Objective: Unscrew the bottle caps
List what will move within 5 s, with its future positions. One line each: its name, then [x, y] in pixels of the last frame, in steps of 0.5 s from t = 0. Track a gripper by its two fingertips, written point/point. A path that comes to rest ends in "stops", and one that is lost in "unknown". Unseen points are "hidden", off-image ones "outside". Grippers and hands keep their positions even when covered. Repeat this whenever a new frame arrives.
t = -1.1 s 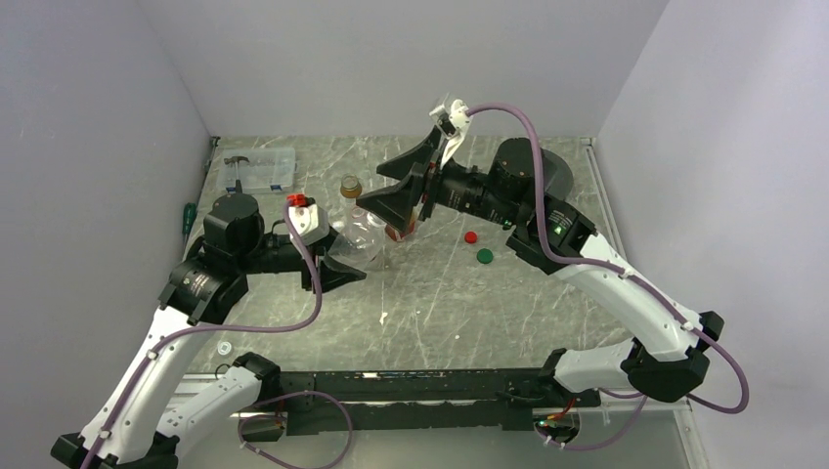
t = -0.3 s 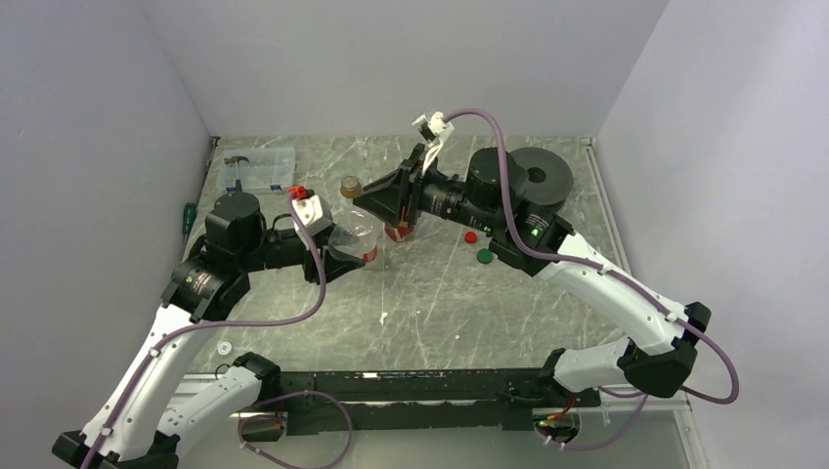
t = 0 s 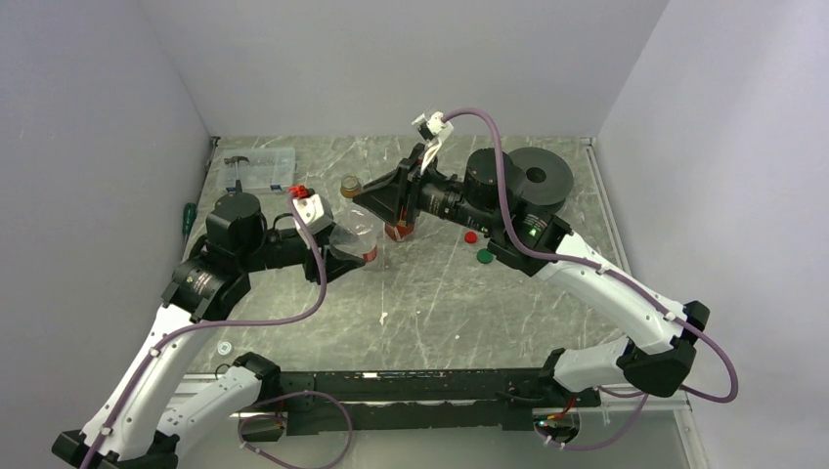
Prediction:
clear plastic bottle: [355, 231] [377, 240] [407, 251] stops
robot's left gripper: [358, 239]/[365, 260] [347, 232]/[367, 266] [314, 238]/[343, 264] [284, 235]/[318, 248] [278, 233]/[313, 245] [276, 232]/[312, 244] [276, 232]/[312, 244] [276, 228]/[312, 240] [275, 198]/[310, 208] [270, 236]/[301, 239] [270, 233]/[302, 237]
robot's right gripper: [354, 197]/[362, 189] [371, 203]/[380, 195] [400, 226]/[409, 219] [399, 226]/[409, 220] [400, 226]/[413, 219] [396, 231]/[422, 219] [395, 232]/[421, 219] [390, 230]/[426, 211] [491, 153]/[532, 160] [549, 202]/[583, 222] [546, 228]/[581, 243]

